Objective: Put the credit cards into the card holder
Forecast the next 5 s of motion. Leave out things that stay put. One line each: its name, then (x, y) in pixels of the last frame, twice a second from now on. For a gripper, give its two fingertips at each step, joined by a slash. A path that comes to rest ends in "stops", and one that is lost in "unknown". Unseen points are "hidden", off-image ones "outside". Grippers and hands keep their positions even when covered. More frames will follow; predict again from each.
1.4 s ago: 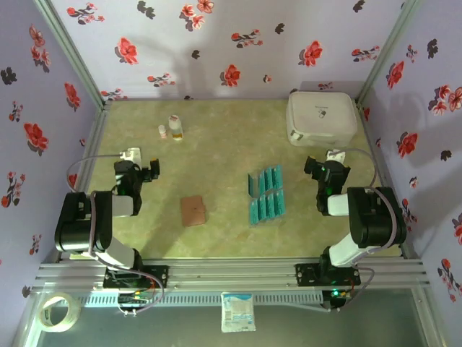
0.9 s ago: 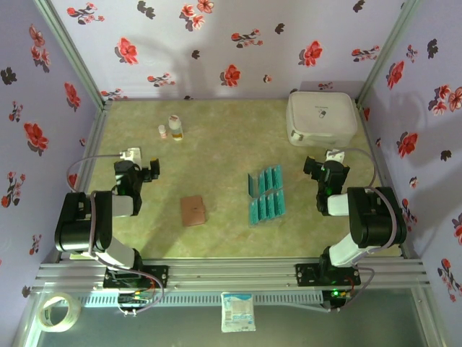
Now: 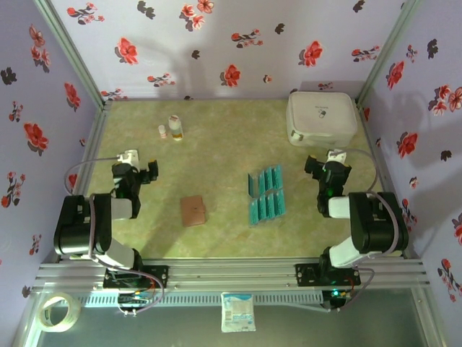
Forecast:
robot's left gripper: (125, 162)/(150, 160) (116, 157)/(142, 151) (111, 153)/(136, 141) (140, 183)/(162, 170) (152, 194)/(172, 182) (158, 200)/(179, 190) (164, 204)/(184, 194) (167, 205)/(187, 195) (171, 206)/(191, 196) (174, 207)/(194, 198) (174, 196)/(195, 187)
robot's right gripper: (315, 157)/(339, 163) (331, 141)/(354, 155) (287, 139)/(310, 147) (226, 181)/(248, 179) (206, 198)/(224, 196) (201, 206)/(217, 205) (202, 209)/(215, 210) (200, 213)/(210, 214) (198, 214)/(207, 216) (200, 215)/(200, 215) (202, 209)/(202, 209)

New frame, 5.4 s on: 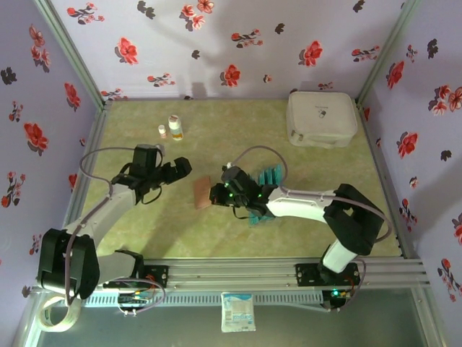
brown leather card holder: (203, 192) (200, 173) (196, 160) (193, 160) (194, 164) (198, 176) (199, 177) (196, 176) (195, 177) (193, 169) (191, 166)
robot's left gripper: (167, 176)/(187, 166) (177, 165)/(190, 152) (184, 153)/(190, 142) (188, 148)/(190, 143) (188, 148)/(189, 147) (196, 158)/(196, 158) (196, 160)/(196, 159) (194, 158)/(194, 157) (192, 159)/(193, 158) (190, 151)/(191, 151) (188, 147)/(189, 147)
robot's right gripper: (212, 194)/(212, 194) (216, 169)/(216, 169) (206, 163)/(206, 163) (204, 162)/(204, 162) (215, 163)/(223, 167) (221, 163)/(236, 162) (205, 174)/(222, 170) (199, 174)/(214, 170) (228, 174)/(240, 172) (210, 166)/(225, 165) (202, 154)/(216, 155)

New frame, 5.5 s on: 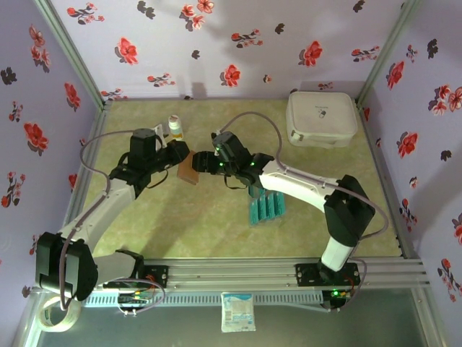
brown leather card holder: (190, 167) (191, 169) (189, 171) (190, 168) (190, 169) (191, 169) (190, 170) (201, 176) (207, 183) (201, 187) (202, 186)
robot's left gripper: (187, 147)/(188, 147) (187, 149)/(188, 148) (187, 150)/(188, 149) (187, 149)/(187, 148) (186, 149)/(187, 149) (186, 149)/(187, 149) (186, 150)/(187, 149) (183, 154)/(189, 150) (187, 168)/(193, 163) (181, 180)/(189, 176) (182, 184)/(193, 180)
robot's right gripper: (195, 162)/(210, 163) (192, 163)/(206, 164) (193, 165)/(206, 166) (222, 171)/(234, 173) (207, 164)/(218, 167) (203, 165)/(210, 167) (207, 169)/(209, 170) (205, 164)/(205, 164) (205, 166)/(205, 166) (214, 171)/(214, 171) (225, 177)/(225, 177)

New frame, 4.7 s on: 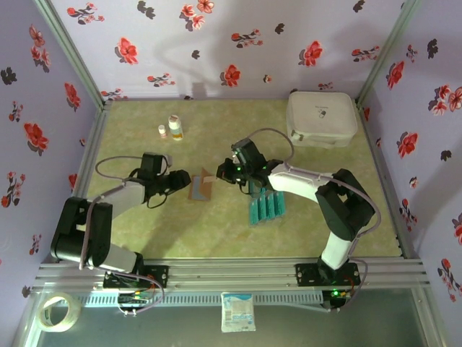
robot's left gripper: (180, 184)/(189, 179) (186, 183)/(196, 179) (188, 183)/(199, 179) (185, 183)/(197, 179) (186, 184)/(197, 180) (193, 179)/(193, 179) (191, 180)/(192, 179) (188, 181)/(194, 179) (182, 181)/(189, 176) (185, 177)/(187, 175) (189, 170)/(189, 170)
robot's right gripper: (218, 174)/(218, 174) (228, 177)/(228, 177) (234, 178)/(234, 178) (236, 177)/(236, 177) (235, 181)/(235, 181) (229, 175)/(238, 176) (214, 179)/(218, 180) (222, 190)/(224, 190) stops

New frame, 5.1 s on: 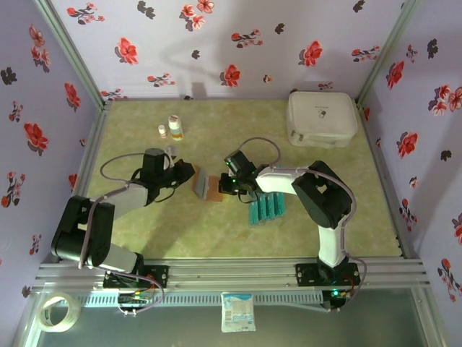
robot's left gripper: (195, 169)/(195, 169) (195, 170)/(195, 170) (193, 174)/(193, 174) (182, 179)/(189, 176) (178, 189)/(185, 187) (178, 174)/(188, 171) (193, 180)/(198, 178) (194, 188)/(198, 186) (191, 189)/(198, 187) stops
robot's right gripper: (221, 189)/(221, 189) (222, 188)/(222, 188) (220, 182)/(221, 182) (219, 192)/(220, 192) (220, 193)/(220, 193) (218, 190)/(220, 190) (218, 180)/(220, 180) (216, 181)/(218, 181) (215, 182)/(219, 183) (213, 182)/(217, 183) (210, 182)/(214, 183)

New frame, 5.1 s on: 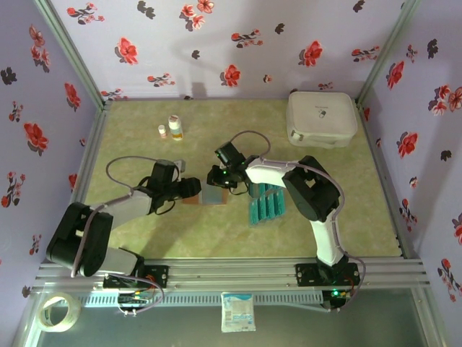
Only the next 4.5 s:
robot's left gripper: (189, 187)/(199, 185) (190, 190)/(200, 188) (194, 193)/(202, 192) (194, 193)/(203, 193) (196, 191)/(203, 191) stops
robot's right gripper: (210, 182)/(214, 183) (209, 182)/(213, 183) (208, 182)/(212, 183) (206, 181)/(212, 183) (208, 175)/(218, 178) (214, 179)/(220, 181) (217, 182)/(218, 183) (213, 183)/(213, 183) (211, 182)/(213, 183) (212, 173)/(219, 176)

